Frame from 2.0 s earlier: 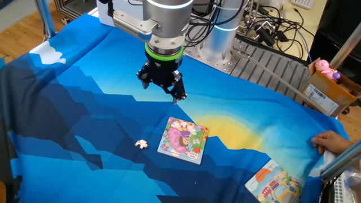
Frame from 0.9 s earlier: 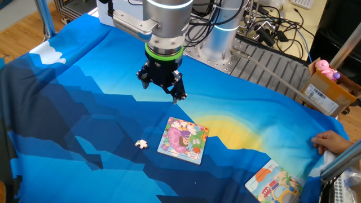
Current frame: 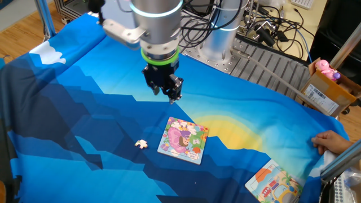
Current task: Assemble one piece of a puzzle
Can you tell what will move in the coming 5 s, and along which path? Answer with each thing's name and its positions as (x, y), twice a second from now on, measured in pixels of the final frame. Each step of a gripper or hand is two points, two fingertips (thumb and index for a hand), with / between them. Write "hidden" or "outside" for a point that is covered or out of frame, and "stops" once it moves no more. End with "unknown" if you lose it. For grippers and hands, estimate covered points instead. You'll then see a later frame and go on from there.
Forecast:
hand on the right: (312, 140)/(314, 144) (312, 140)/(314, 144) outside outside outside outside outside outside outside outside (303, 152)/(305, 149)
gripper: (174, 102)/(156, 92) (167, 101)/(163, 99) (159, 104)/(159, 104) (157, 121)/(146, 115) (149, 131)/(138, 125) (148, 134)/(138, 129) (147, 134)/(137, 128) (146, 133)/(134, 127) (148, 134)/(133, 126) (148, 134)/(133, 126) (147, 139)/(137, 134)

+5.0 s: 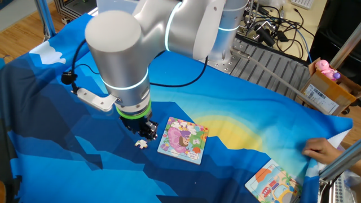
small jigsaw piece: (141, 144) (141, 144) (141, 144) (141, 144) (141, 144) (141, 144) (142, 143) (143, 141) (145, 139) (156, 131) (165, 124)
princess puzzle board: (183, 140) (183, 140) (183, 140) (183, 140) (183, 140) (183, 140) (183, 140) (183, 140) (183, 140) (176, 144) (170, 147)
hand on the left: outside outside outside outside outside outside outside outside (244, 143)/(235, 146) (228, 147)/(213, 152) (217, 151)/(195, 158)
hand on the right: (303, 152)/(305, 149) (299, 149)/(301, 146) (295, 147)/(298, 144) stops
gripper: (148, 140)/(137, 135) (151, 145)/(136, 138) (151, 147)/(136, 139) (151, 147)/(136, 139) (150, 147)/(136, 139) (148, 146)/(139, 141) (148, 145)/(139, 141) (150, 144)/(141, 139) (155, 138)/(145, 134) (172, 124)/(163, 120) (172, 125)/(162, 122)

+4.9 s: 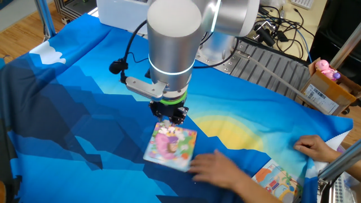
hand on the left: (216, 151)/(195, 157) (219, 153)/(194, 160) (273, 179)/(260, 184) (281, 186)/(274, 189) (279, 188)/(273, 190) stops
gripper: (173, 124)/(163, 121) (172, 126)/(162, 123) (165, 128)/(156, 125) (165, 130)/(156, 126) (166, 129)/(157, 126) (168, 130)/(159, 126) stops

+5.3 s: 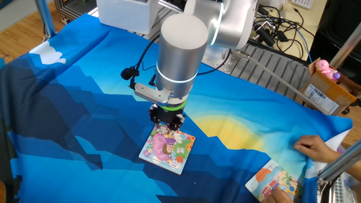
gripper: (170, 131)/(159, 127) (169, 131)/(159, 127) (169, 130)/(159, 126) (168, 129)/(160, 125) (161, 127)/(161, 127) stops

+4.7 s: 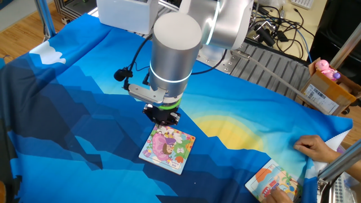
hand on the left: (278, 188)/(271, 190) (278, 188)/(271, 190) (278, 188)/(271, 190) (278, 188)/(271, 190) (278, 188)/(271, 190) (278, 188)/(271, 190) (278, 188)/(271, 190) (278, 188)/(271, 190) (278, 188)/(271, 190) (278, 188)/(271, 190) (301, 186)/(275, 171)
gripper: (160, 127)/(160, 127) (161, 127)/(161, 127) (163, 128)/(163, 128) (166, 130)/(166, 130) (167, 131)/(167, 131) (169, 131)/(169, 131) (169, 131)/(169, 131) (169, 132)/(169, 132) (169, 130)/(169, 130) (169, 129)/(168, 129) (171, 131)/(162, 126)

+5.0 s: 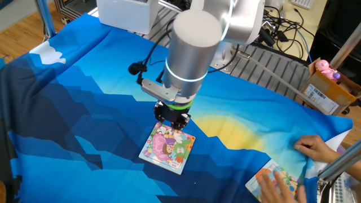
small jigsaw piece: (161, 131) (161, 131) (158, 139) stops
hand on the left: (301, 186)/(275, 171) (294, 190)/(274, 180) (291, 187)/(266, 188) (282, 189)/(275, 194) (280, 189)/(273, 194) (280, 193)/(272, 194) (283, 198)/(272, 194) (281, 199)/(269, 195) (279, 197)/(268, 193) stops
gripper: (170, 129)/(165, 127) (170, 132)/(160, 127) (169, 134)/(159, 129) (169, 133)/(159, 128) (161, 131)/(154, 128) (150, 131)/(150, 131) (153, 133)/(153, 133) (158, 136)/(155, 134) (158, 138)/(153, 135) (159, 140)/(155, 137) (163, 143)/(154, 136)

